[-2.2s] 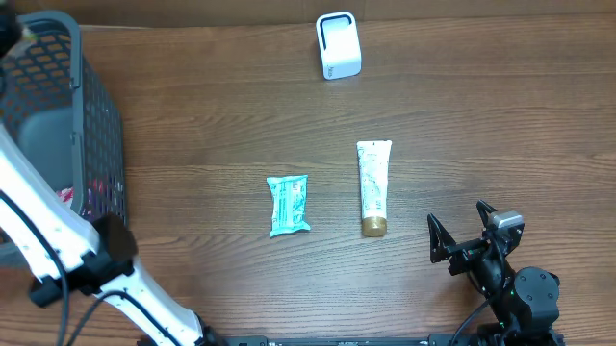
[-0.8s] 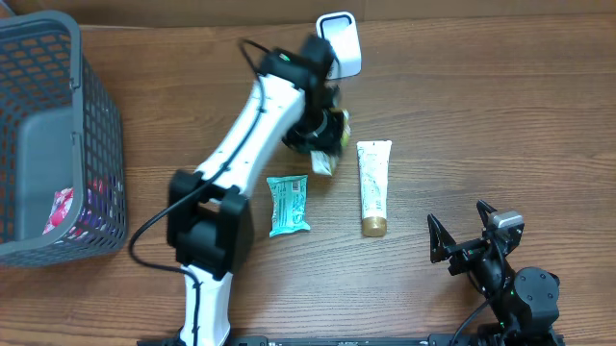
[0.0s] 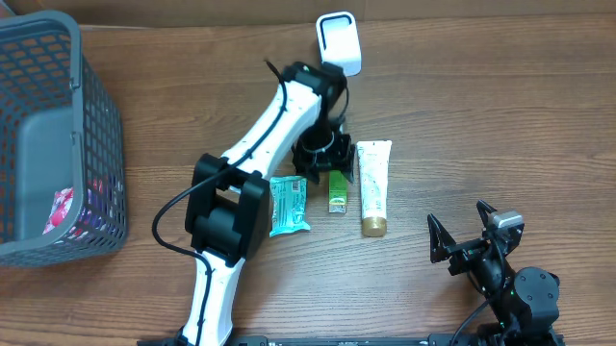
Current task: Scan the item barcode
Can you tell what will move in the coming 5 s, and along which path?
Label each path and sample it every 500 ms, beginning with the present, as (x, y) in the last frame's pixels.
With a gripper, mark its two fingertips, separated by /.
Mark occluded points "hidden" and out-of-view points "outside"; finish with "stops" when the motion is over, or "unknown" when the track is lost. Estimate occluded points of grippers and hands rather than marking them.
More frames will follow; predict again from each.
robot's left gripper: (320, 178)/(348, 176) (272, 75)/(303, 72) (19, 146)/(46, 115) (22, 202)/(36, 167) (66, 234)/(81, 191) (81, 243)/(95, 204) (85, 221)/(86, 221) (56, 199)/(56, 199) (38, 225)/(63, 182) (54, 227)/(80, 200) (72, 211)/(73, 210)

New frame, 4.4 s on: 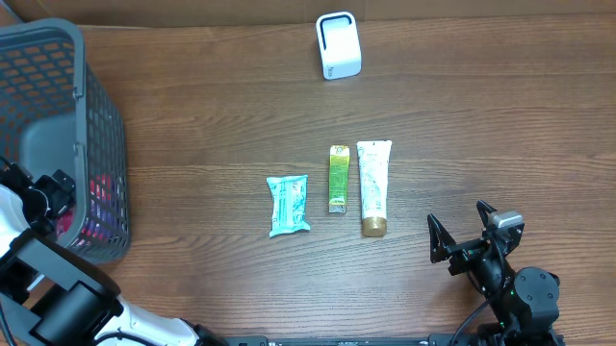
robot's left gripper: (48, 229)/(80, 196) (72, 211)/(73, 210) (34, 186)/(34, 186) outside/(28, 157) (22, 210)/(67, 184) (37, 191)/(84, 184) (61, 187)/(105, 188) (83, 184)/(84, 184) (73, 177)/(73, 177) (33, 177)/(77, 158) (58, 199)/(103, 189)

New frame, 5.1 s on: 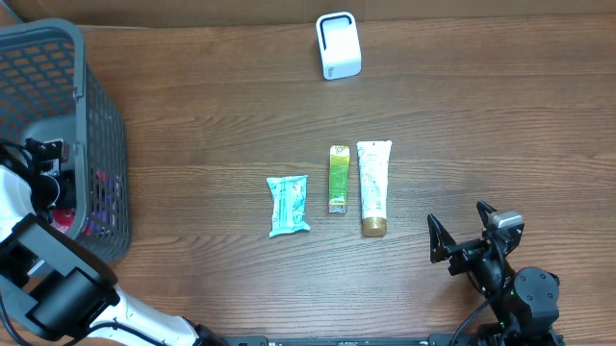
pink and purple pack: (81, 202) (82, 202) (79, 193) (49, 163) (35, 89) (134, 65) (221, 123) (242, 152) (246, 169) stops
robot's left gripper: (58, 200)/(103, 190) (80, 197)/(91, 194) (83, 193)/(85, 192) (36, 160)/(36, 160) outside (136, 61)/(137, 61) (224, 118)/(224, 118) (234, 147)/(234, 147) (220, 160)/(260, 151) (197, 78)/(247, 73) (144, 57)/(209, 55)
robot's right gripper: (429, 216)/(475, 203) (429, 216)/(475, 203) (429, 216)/(475, 203) (429, 216)/(475, 203) (429, 216)/(475, 203) (429, 216)/(475, 203) (429, 216)/(475, 203) (429, 216)/(475, 203) (429, 216)/(475, 203) (429, 216)/(475, 203) (419, 223)/(459, 206)

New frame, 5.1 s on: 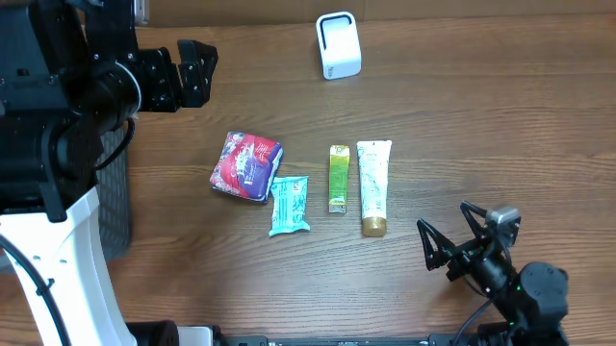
white tube with gold cap: (373, 187) (373, 187) (373, 187) (373, 187) (373, 187) (373, 187) (372, 187) (373, 187) (376, 183) (390, 166) (396, 159)
robot's right gripper: (419, 220)/(459, 202) (404, 166)/(442, 162) (380, 169)/(411, 178) (373, 183)/(403, 190) (365, 185)/(395, 189) (366, 194)/(387, 200) (356, 197)/(384, 200) (355, 211)/(355, 211) (381, 218)/(381, 218) (408, 153)/(414, 156) (391, 149)/(427, 167)

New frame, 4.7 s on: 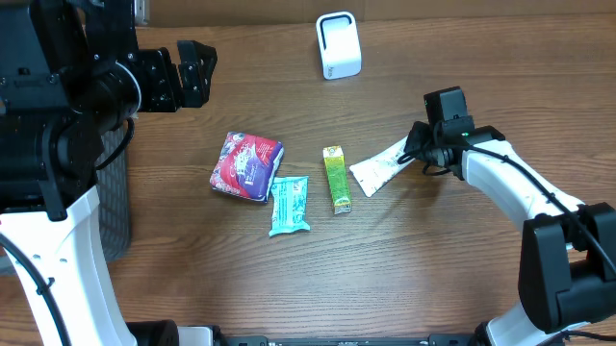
white tube with gold cap: (396, 159) (396, 159) (396, 159) (393, 161) (389, 164) (388, 164) (384, 163) (381, 165) (381, 138) (380, 102) (374, 57)
robot's right gripper: (415, 142)/(425, 146) (387, 148)/(420, 173) (390, 154)/(410, 173) (392, 161)/(402, 168) (393, 164)/(412, 166) (381, 165)/(396, 178) (384, 168)/(384, 168) (381, 180)/(381, 180) (383, 147)/(383, 147) (384, 118)/(385, 117) (371, 41)/(371, 41)

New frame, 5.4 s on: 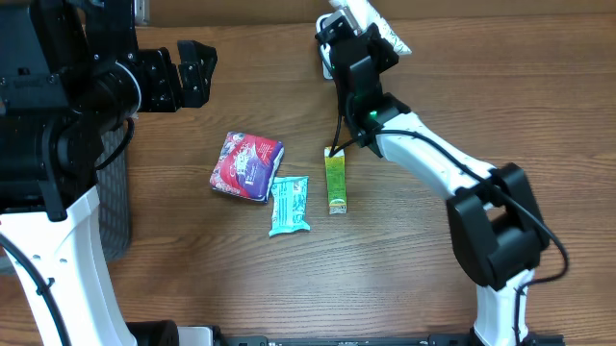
white tube with gold cap: (369, 21) (363, 34) (367, 33) (401, 48) (442, 69) (473, 96) (492, 131) (510, 166) (514, 173) stops
robot's right gripper: (375, 30)/(375, 30) (374, 43)/(374, 43) (378, 41)/(378, 41) (364, 54)/(364, 54) (403, 60)/(403, 60) (499, 109)/(499, 109) (503, 165)/(507, 170) (495, 157)/(507, 168) (366, 154)/(394, 154) (332, 185)/(359, 179) (325, 183)/(353, 177)

